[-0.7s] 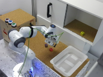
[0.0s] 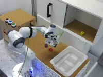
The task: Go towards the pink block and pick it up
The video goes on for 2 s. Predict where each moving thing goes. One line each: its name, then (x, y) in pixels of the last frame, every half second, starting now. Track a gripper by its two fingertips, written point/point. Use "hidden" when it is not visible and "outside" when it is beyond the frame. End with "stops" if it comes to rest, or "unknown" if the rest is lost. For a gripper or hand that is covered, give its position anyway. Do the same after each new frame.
gripper: (55, 44)/(50, 42) (55, 44)/(50, 42) (54, 46)/(49, 43) (54, 48)/(50, 45) (54, 48)/(49, 45)

